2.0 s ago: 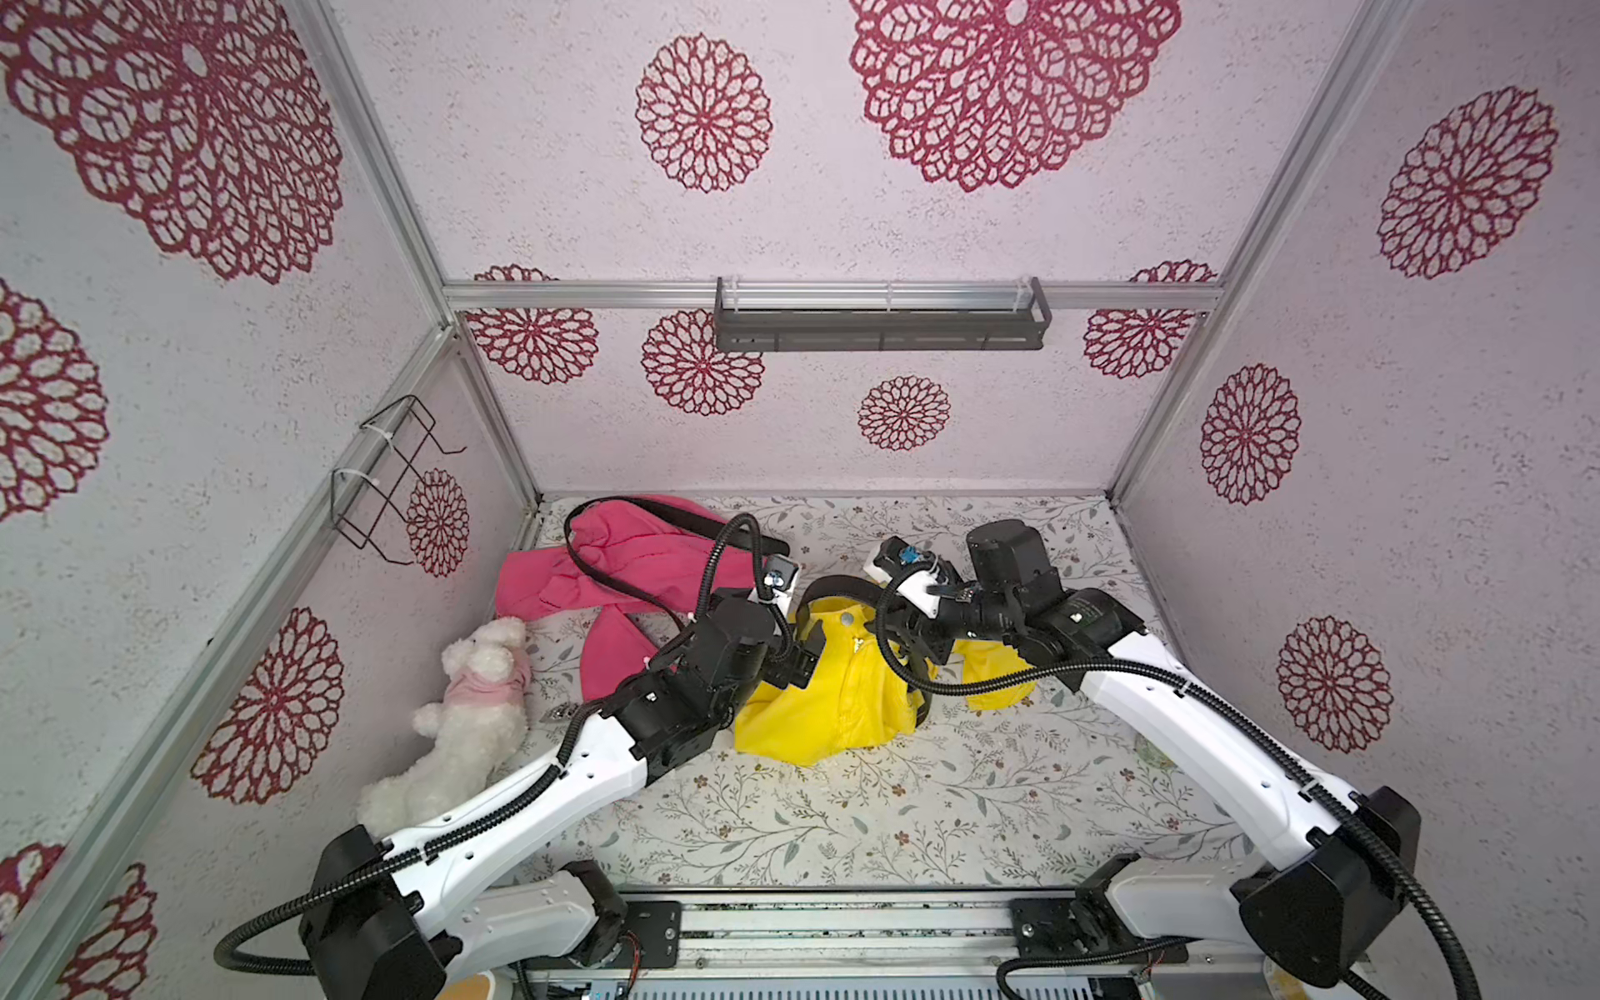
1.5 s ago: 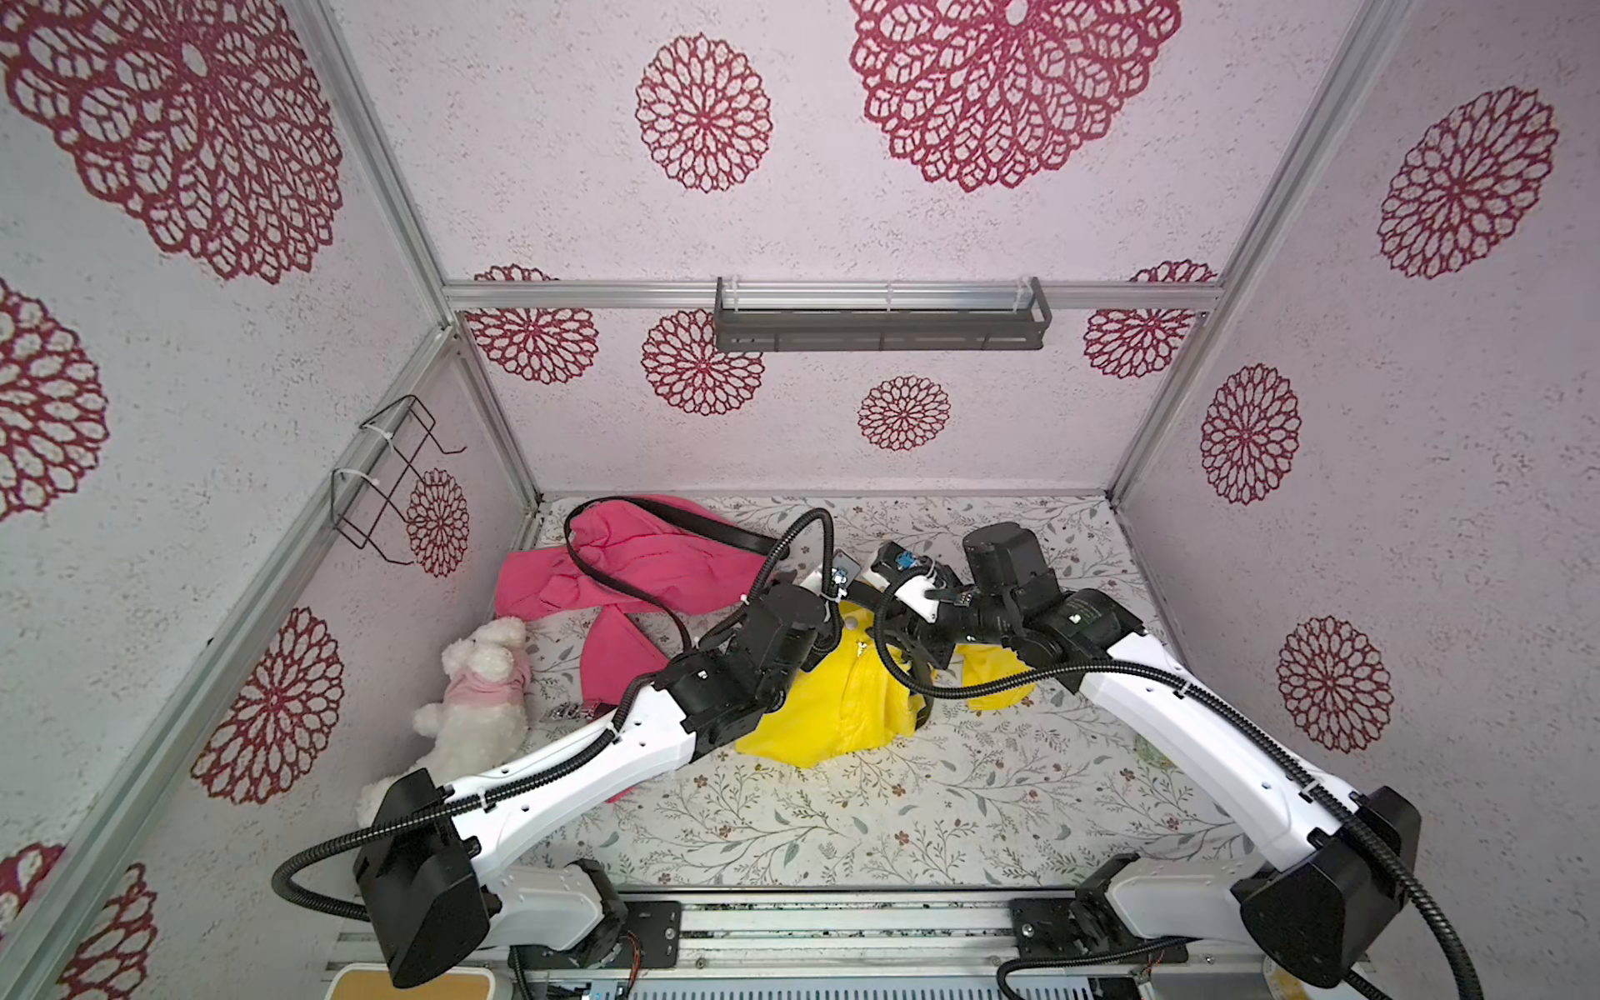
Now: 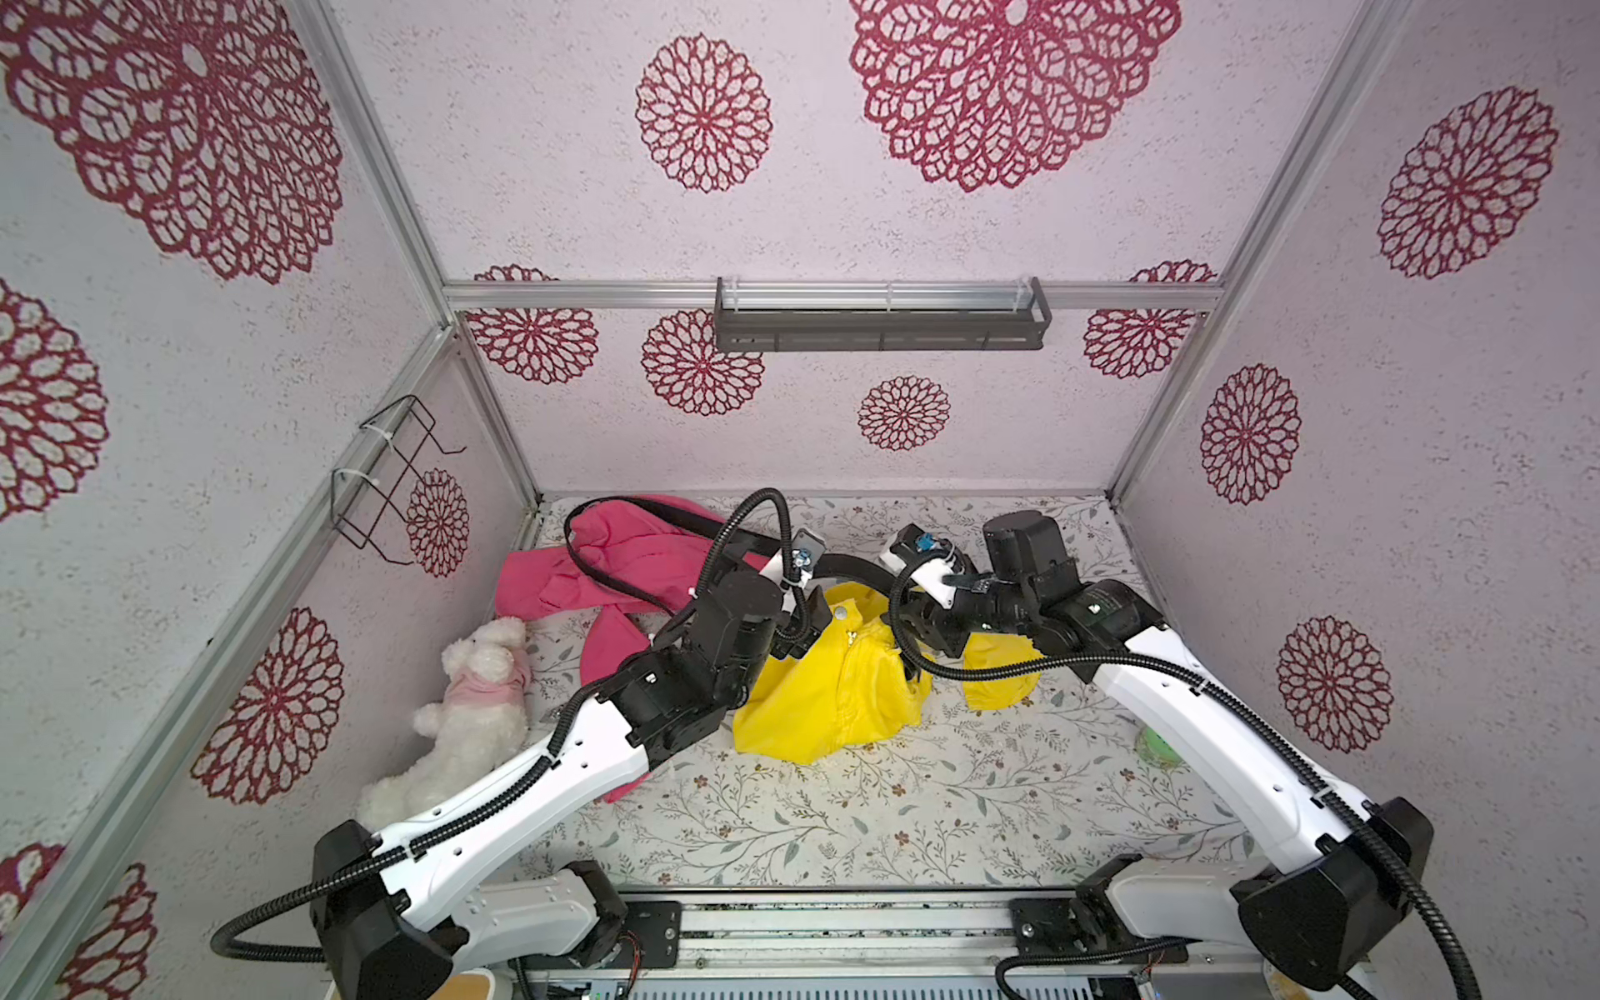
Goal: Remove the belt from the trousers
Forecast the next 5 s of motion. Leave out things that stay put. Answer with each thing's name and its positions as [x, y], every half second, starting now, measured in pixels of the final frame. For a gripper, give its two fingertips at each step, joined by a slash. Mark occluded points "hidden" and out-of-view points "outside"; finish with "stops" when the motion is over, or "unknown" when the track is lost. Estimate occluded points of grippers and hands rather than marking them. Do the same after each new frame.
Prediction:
black belt: [855, 570] [860, 570] [800, 587] [740, 570] [770, 580] [765, 575] [763, 575] [757, 575] [761, 569] [770, 560] [780, 550]
yellow trousers: [860, 677] [860, 677] [855, 670] [837, 665] [825, 675] [825, 675] [825, 675] [821, 677] [829, 677] [845, 676] [860, 675]
robot's left gripper: [753, 548]/[816, 590] [808, 542]/[814, 548] [703, 556]/[706, 557] [682, 559]/[685, 559] [735, 561]/[738, 562] [738, 562]/[741, 563] [735, 563]/[738, 564] [733, 563]/[736, 565] [695, 573]/[698, 574] [681, 587]/[684, 588] [680, 568]/[746, 578]
robot's right gripper: [884, 616]/[897, 593] [887, 615]/[899, 592] [882, 597]/[894, 575] [923, 599]/[932, 586] [822, 647]/[843, 580] [772, 634]/[788, 571] [760, 622]/[774, 572] [762, 613]/[769, 584] [783, 604]/[792, 575] [860, 616]/[872, 589] [880, 602]/[894, 576]

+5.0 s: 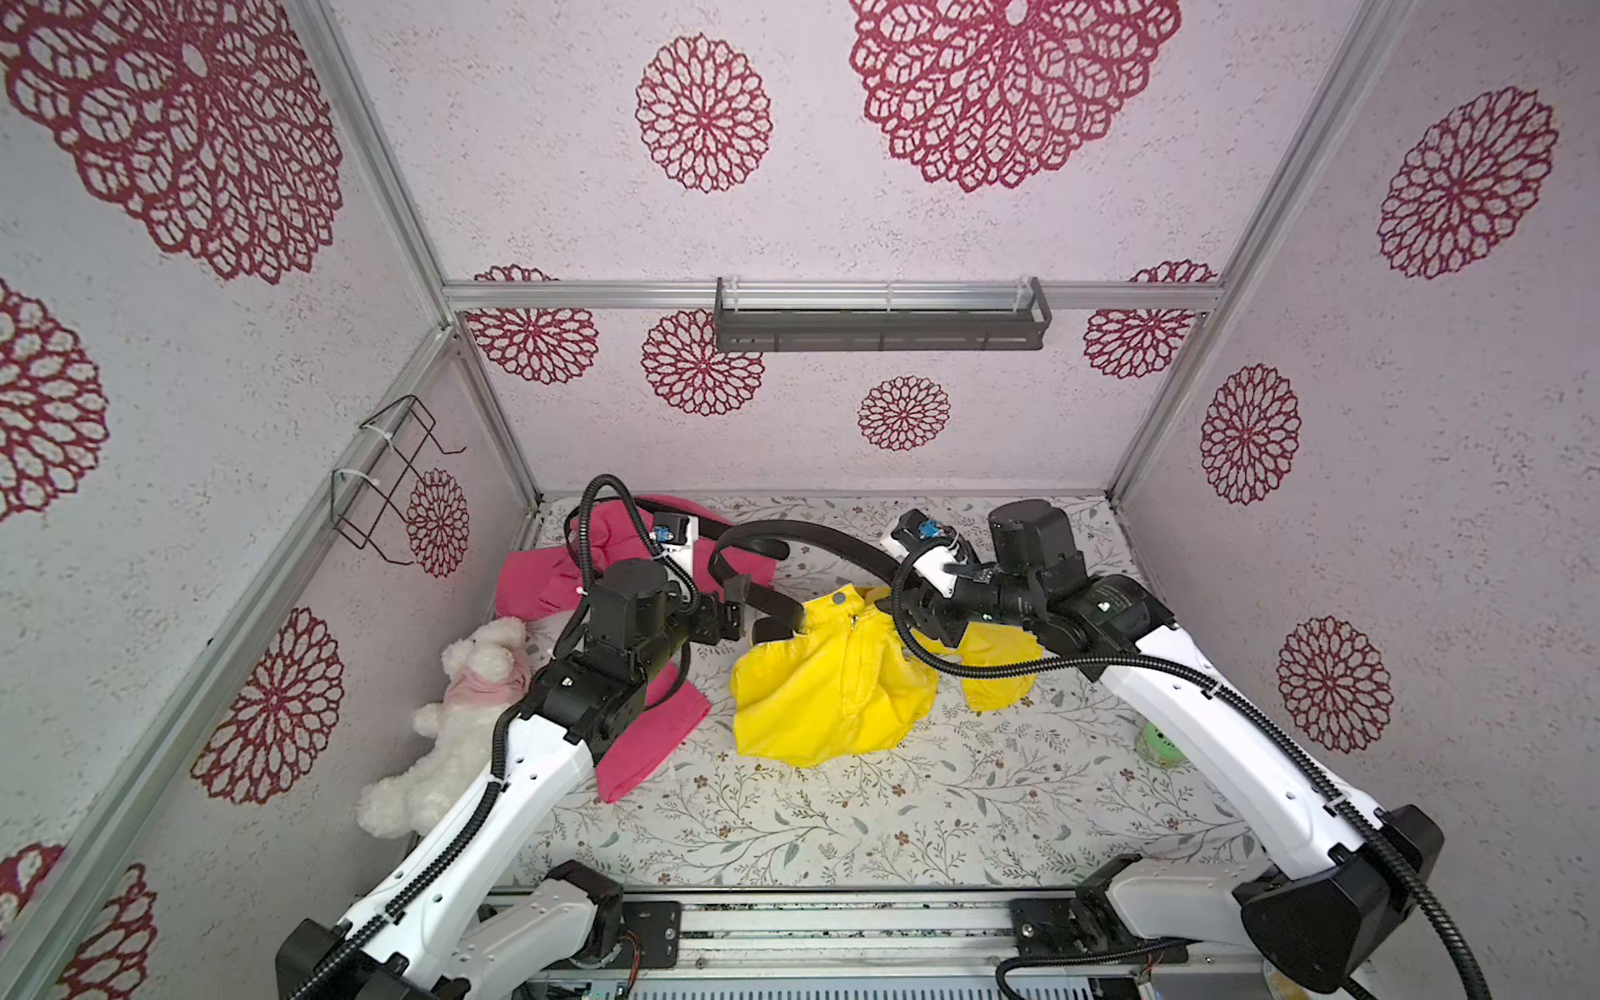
black belt: [780, 550] [798, 546] [808, 547] [726, 559] [708, 573] [785, 596] [805, 620] [815, 631] [815, 628] [813, 650] [816, 674]
yellow trousers: [860, 675] [862, 675] [863, 675] [866, 672] [879, 666] [916, 657] [956, 656] [975, 657] [967, 663] [947, 685] [938, 692]
robot's left gripper: [680, 568]/[746, 578] [735, 537]/[800, 589] [817, 521]/[842, 567] [698, 502]/[701, 504] [627, 520]/[680, 523] [796, 541]/[860, 567] [910, 640]/[954, 663] [935, 665]/[936, 665] [924, 666]/[946, 681] [821, 712]/[872, 738] [779, 698]/[833, 718]
robot's right gripper: [880, 602]/[894, 576] [886, 604]/[900, 578] [884, 607]/[897, 580] [907, 614]/[923, 590] [926, 593]/[946, 571] [933, 542]/[957, 524] [932, 529]/[957, 513] [929, 525]/[954, 511] [920, 533]/[946, 520] [854, 623]/[874, 609] [840, 622]/[879, 592]

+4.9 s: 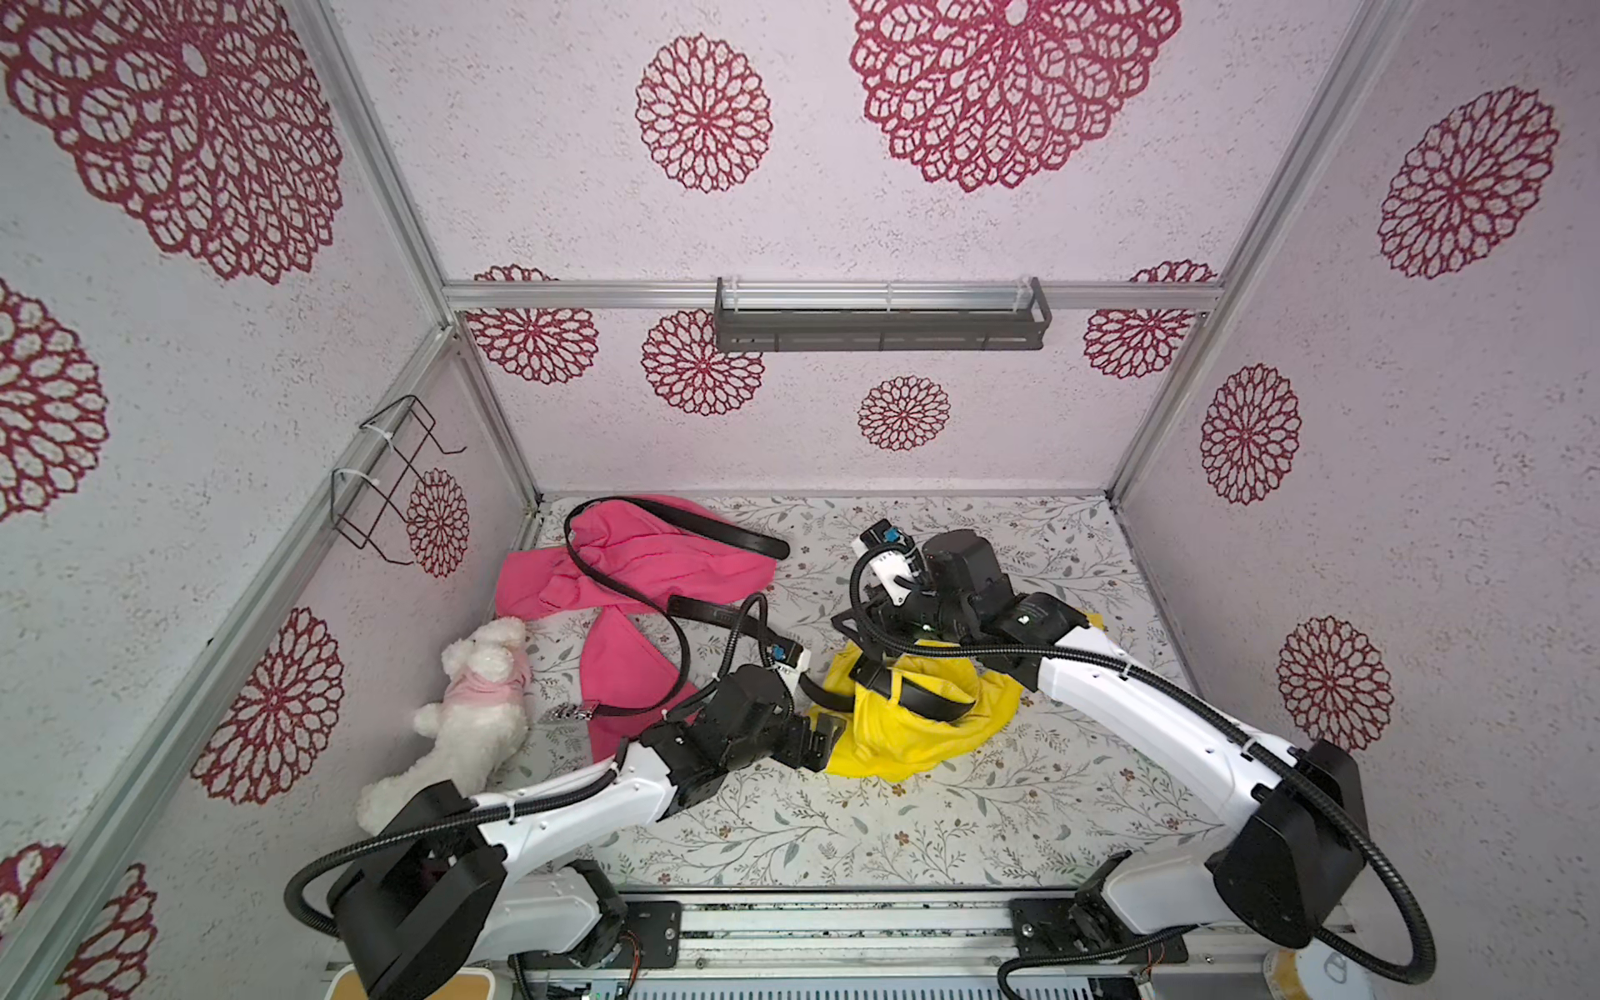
black belt: [815, 675] [818, 669] [820, 665] [820, 662] [820, 660] [816, 679] [815, 692] [812, 701] [808, 709] [804, 713] [799, 700]
yellow trousers: [937, 695] [939, 679] [940, 670] [940, 669] [940, 662] [933, 676] [925, 687] [942, 684] [957, 682] stops
robot's left gripper: [789, 705]/[842, 726] [790, 659]/[844, 693] [794, 664]/[838, 707] [824, 667]/[852, 712] [846, 691]/[849, 695] [812, 656]/[830, 679] [759, 657]/[794, 678] [760, 660]/[796, 679] [698, 649]/[747, 666] [774, 705]/[820, 746] [796, 724]/[832, 776]
robot's right gripper: [834, 621]/[868, 596] [886, 674]/[928, 650] [949, 716]/[984, 712] [946, 713]/[979, 710] [945, 698]/[980, 693] [924, 671]/[967, 660] [842, 640]/[863, 625] [869, 700]/[874, 695] [818, 749]/[825, 725] [874, 729]/[903, 700] [893, 703]/[926, 680]

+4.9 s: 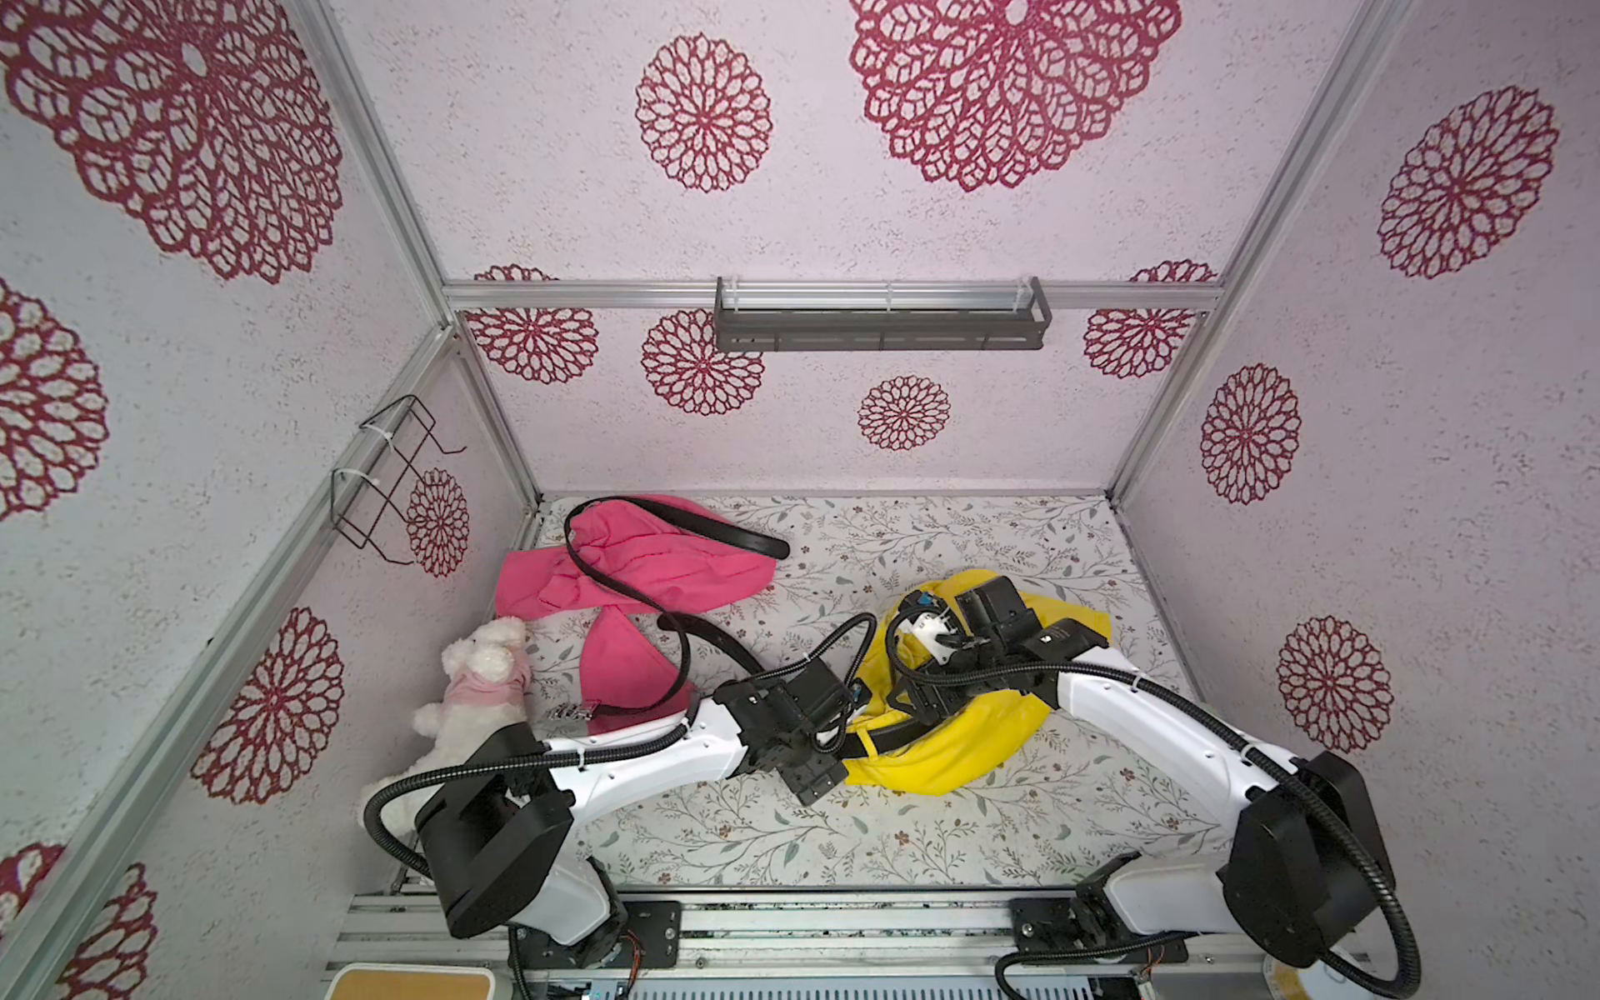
black belt: [800, 700] [794, 696] [789, 688] [785, 681] [783, 672] [768, 658] [763, 655] [763, 651] [796, 629] [831, 617] [838, 640]
yellow trousers: [965, 682] [967, 679] [964, 674] [963, 669] [954, 664] [922, 663] [912, 665] [912, 665] [954, 645] [1001, 627] [1004, 629]
robot's left gripper: [794, 727]/[830, 780] [812, 725]/[837, 762] [812, 726]/[830, 750] [799, 720]/[817, 745] [790, 699]/[810, 725] [718, 674]/[742, 696] [726, 679]/[749, 701] [728, 675]/[750, 698] [743, 632]/[766, 657] [710, 646]/[734, 666] [718, 703]/[741, 717]
robot's right gripper: [890, 702]/[923, 678] [906, 691]/[941, 667] [911, 713]/[949, 696] [912, 698]/[959, 683] [936, 655]/[972, 651] [1015, 646]/[1056, 652] [901, 629]/[933, 600] [888, 624]/[890, 622] [1005, 555]/[1007, 555] [1084, 562]/[1086, 562] [1063, 573]/[1066, 573]

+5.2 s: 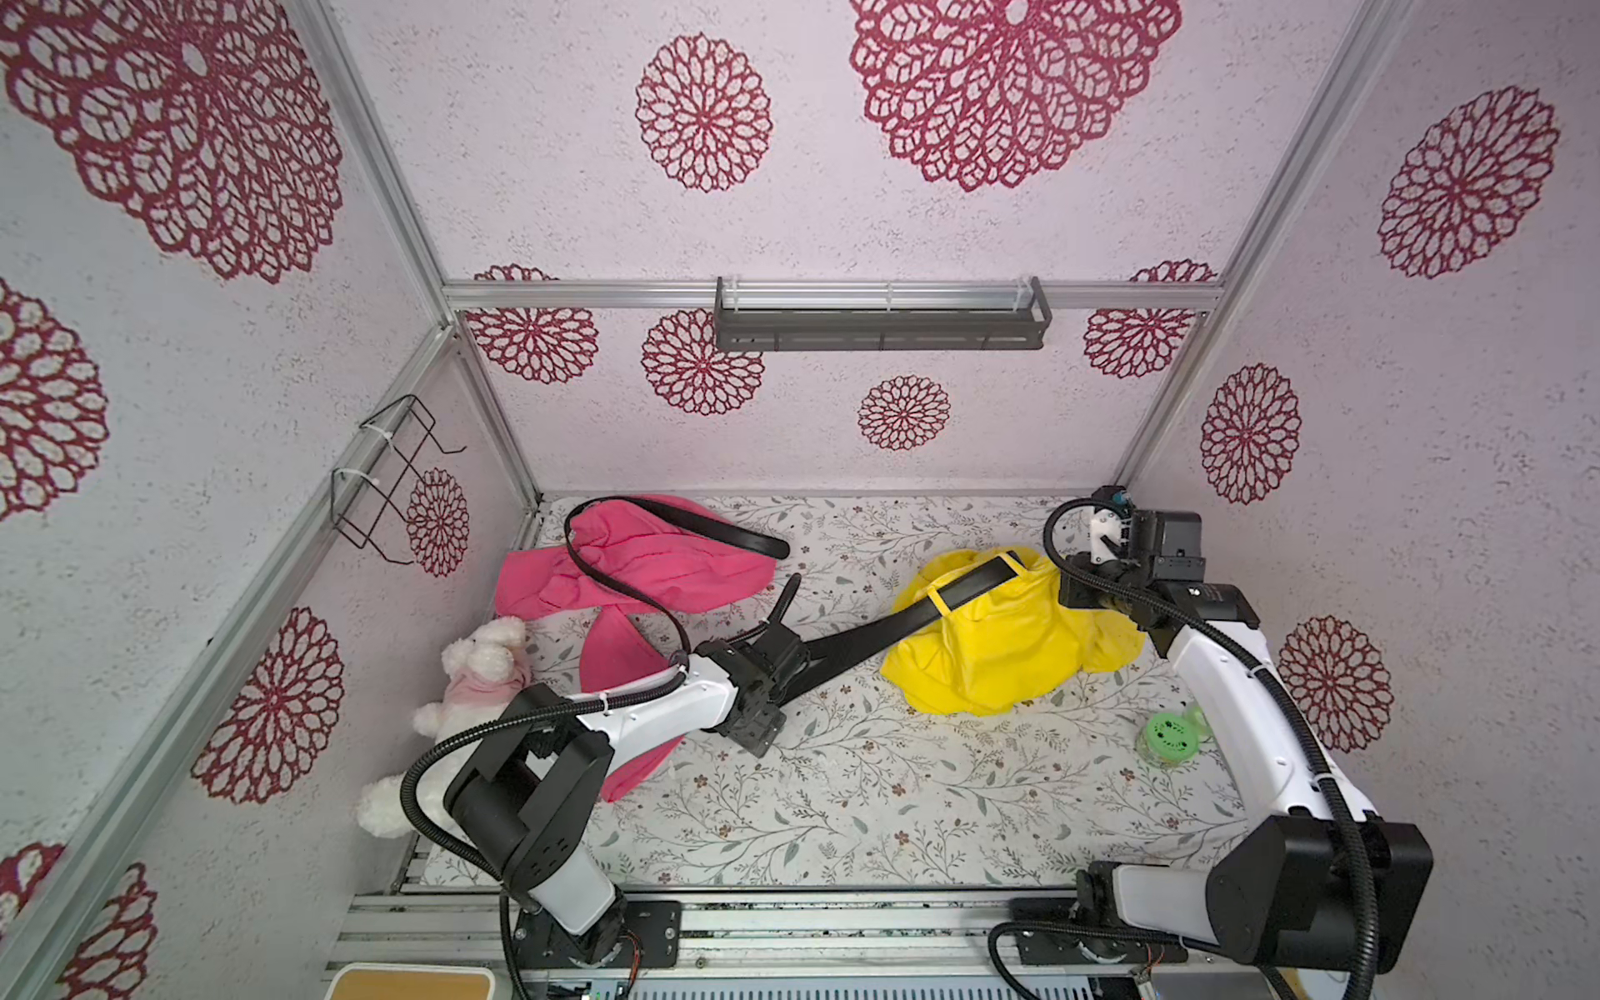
black belt: [840, 650] [854, 639] [850, 635] [846, 628] [825, 629] [799, 610] [772, 625] [753, 643] [760, 659] stops
yellow trousers: [1003, 630] [1000, 630] [1000, 630] [998, 632] [990, 631] [967, 630] [952, 644] [941, 656] [948, 657] stops
robot's left gripper: [709, 702]/[756, 734] [857, 571]/[910, 614] [880, 584]/[919, 620] [894, 615]/[896, 617] [840, 615]/[843, 617] [776, 572]/[779, 574] [725, 586]/[727, 587] [775, 655]/[777, 657] [781, 689]/[783, 691] [770, 705]/[772, 708] [765, 700]/[767, 702]
robot's right gripper: [1065, 569]/[1067, 570] [1047, 568]/[1049, 568] [1043, 562]/[1045, 562] [1044, 564]/[1046, 564] [1034, 573]/[1036, 573] [1019, 570]/[1020, 570] [913, 717]/[955, 694] [910, 631]/[949, 628] [869, 679]/[903, 660] [857, 748]/[898, 727] [841, 735]/[880, 717]

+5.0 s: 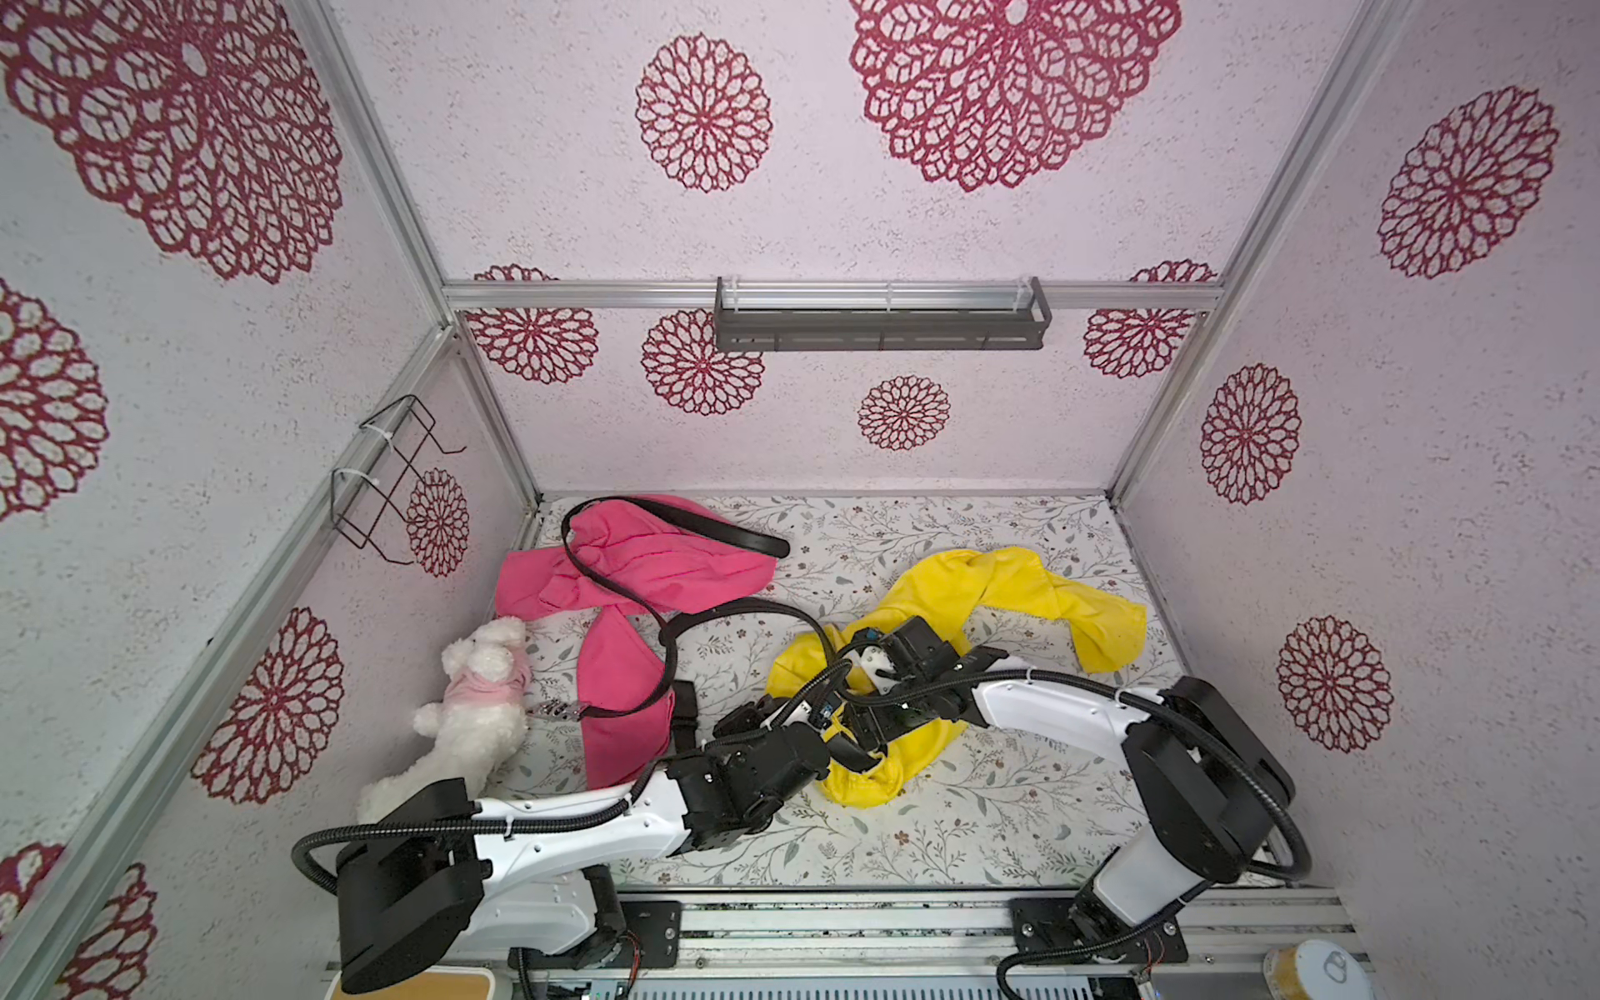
black belt: [760, 662] [775, 650] [810, 652] [813, 639] [835, 627] [855, 618] stops
yellow trousers: [955, 650] [965, 635] [960, 635] [956, 637] [974, 637] [990, 637] stops
robot's left gripper: [766, 701]/[768, 703] [757, 681]/[759, 683] [769, 663]/[770, 665] [759, 600]/[760, 603] [763, 609]/[764, 613] [786, 586]/[826, 639] [884, 628]/[943, 641] [904, 604]/[951, 594] [885, 628]/[927, 611] [909, 614]/[942, 599] [889, 635]/[921, 614]
robot's right gripper: [842, 735]/[881, 716] [878, 666]/[916, 657] [925, 647]/[961, 647] [992, 639]/[1030, 648] [1008, 671]/[1047, 680] [1030, 685]/[1073, 692] stops

